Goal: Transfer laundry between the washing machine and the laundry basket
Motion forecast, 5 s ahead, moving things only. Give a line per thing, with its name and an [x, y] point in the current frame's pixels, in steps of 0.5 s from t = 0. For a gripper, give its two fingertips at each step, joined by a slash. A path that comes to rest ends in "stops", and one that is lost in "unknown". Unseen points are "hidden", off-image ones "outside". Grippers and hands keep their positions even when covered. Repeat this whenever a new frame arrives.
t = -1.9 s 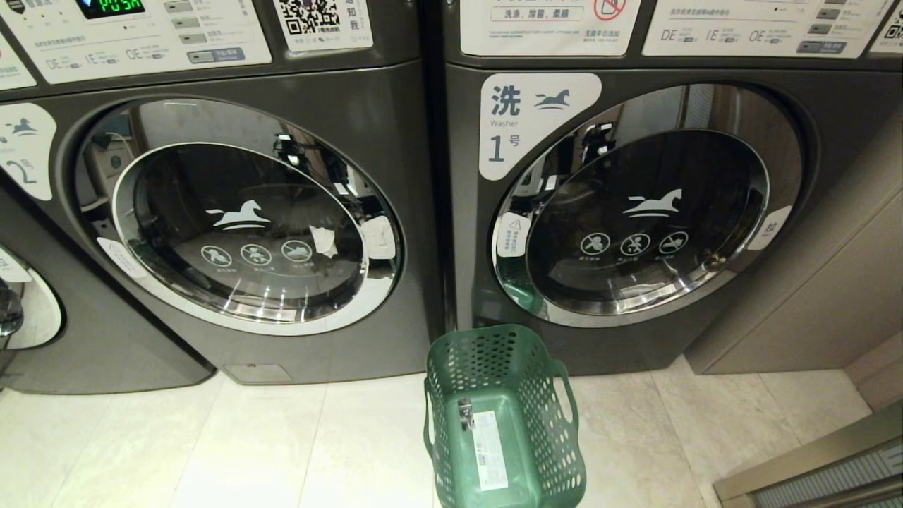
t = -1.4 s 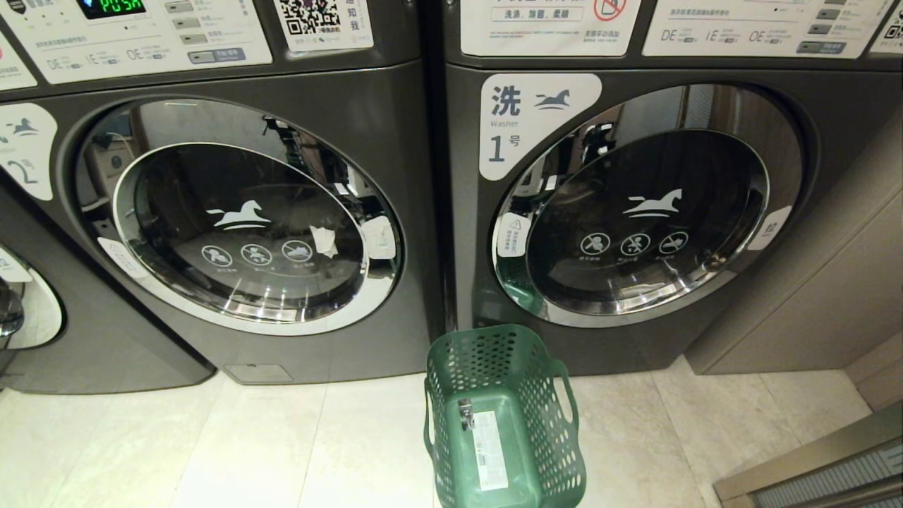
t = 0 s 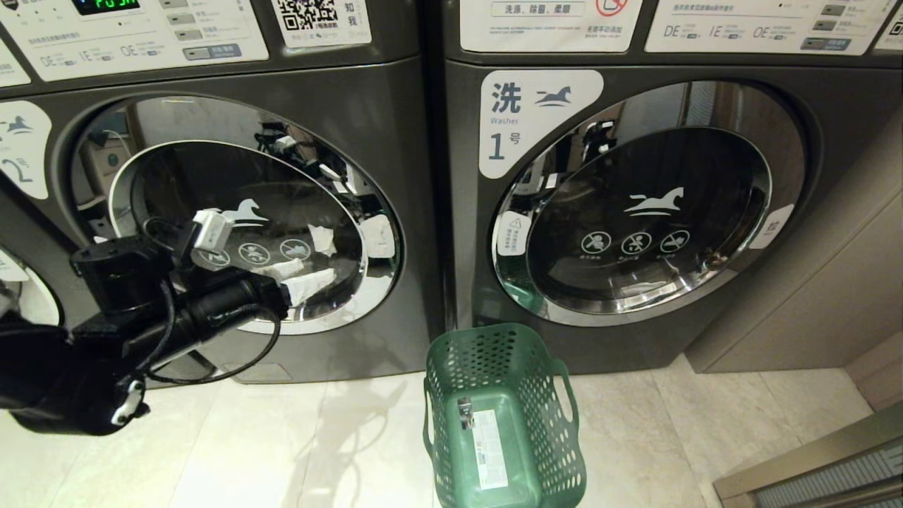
left gripper: [303, 264]/[334, 275] [322, 268]/[353, 294] [331, 258]/[362, 284] [339, 248]/[371, 273] [347, 238]/[379, 262] [355, 237]/[387, 261] [360, 235]/[392, 258] stops

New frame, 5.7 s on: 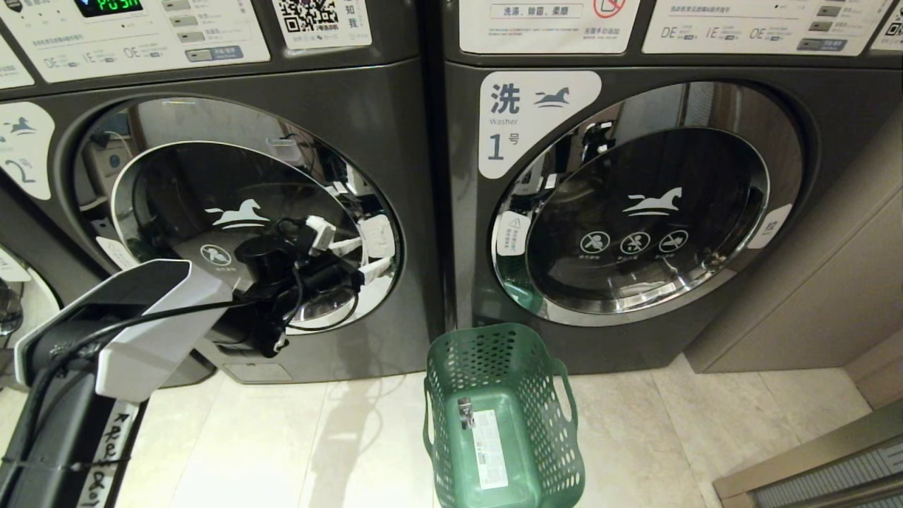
left gripper: [363, 240]/[392, 261] [360, 241]/[387, 262] [357, 240]/[381, 261] [349, 239]/[373, 262] [354, 244]/[377, 267] [359, 244]/[382, 267] [363, 241]/[387, 265] [367, 244]/[394, 265] stops

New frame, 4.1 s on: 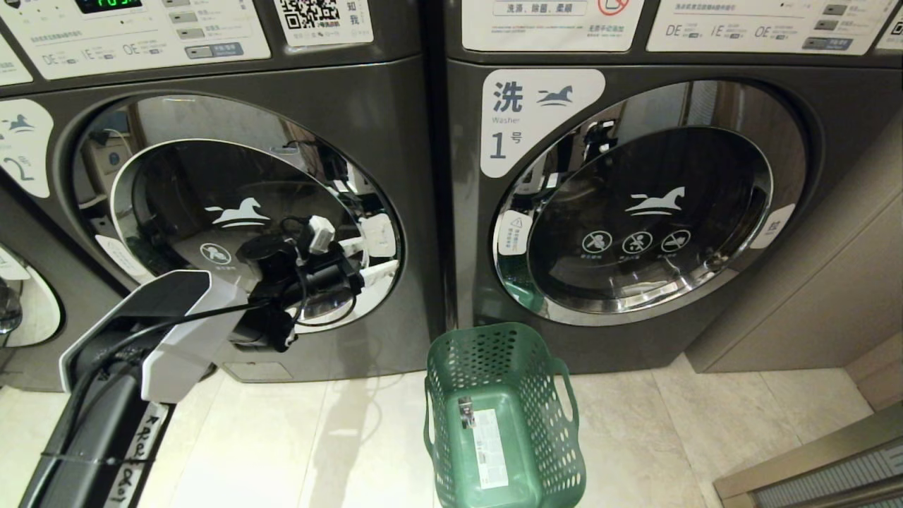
round glass washing machine door: [237, 217] [237, 217] [234, 219] [231, 220] [229, 226] [226, 229] [223, 233] [219, 239] [202, 265] [157, 306] [117, 341]
left gripper: [368, 243]/[399, 264] [367, 243]/[397, 267] [365, 245]/[394, 271] [364, 248]/[392, 276] [363, 262]/[391, 292] [354, 262]/[371, 295] [338, 267]/[352, 301] [317, 273]/[330, 309] [146, 229]/[166, 273] outside outside

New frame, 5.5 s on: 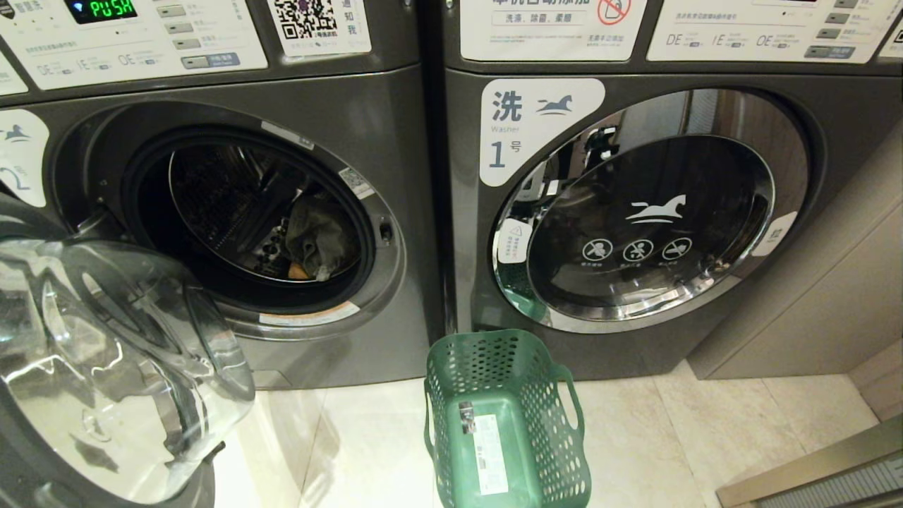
round glass washing machine door: [88, 367] [78, 374] [79, 373] [52, 376] [12, 378] [0, 375] [0, 375] [0, 371] [0, 356] [0, 343] [0, 343]

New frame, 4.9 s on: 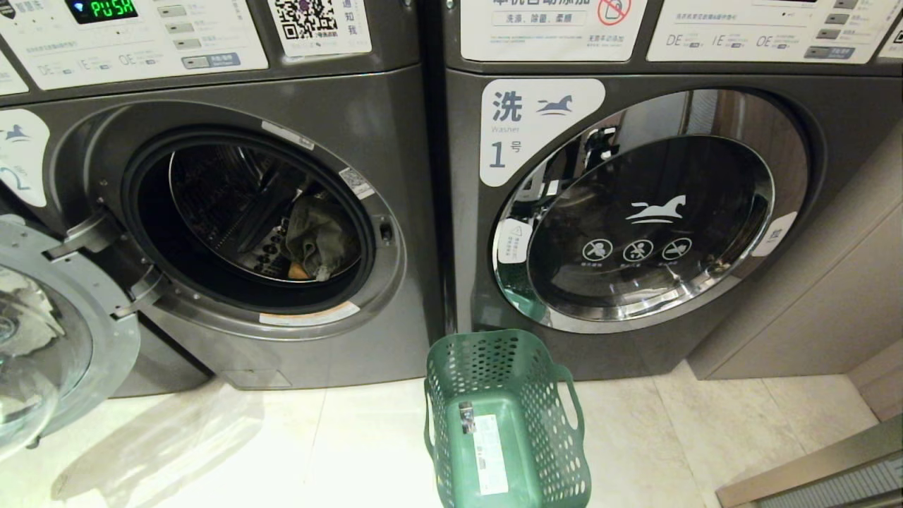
round glass washing machine door: [0, 343] [0, 344] [8, 345] [19, 346] [35, 347] [57, 349] [91, 353] [129, 357] [153, 358] stops

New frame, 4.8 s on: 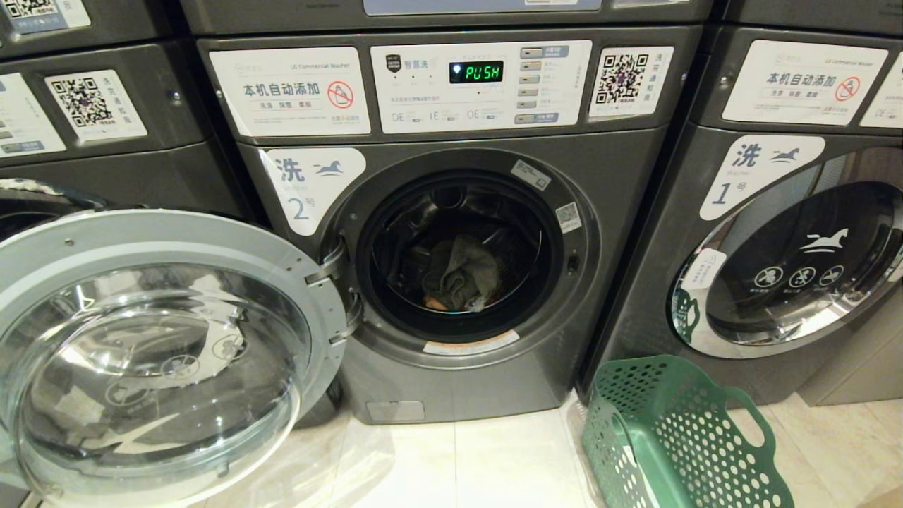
round glass washing machine door: [155, 358] [153, 361] [119, 406] [141, 394] [241, 340] [228, 331] [214, 321] [200, 304] [176, 287] [161, 279] [160, 279]

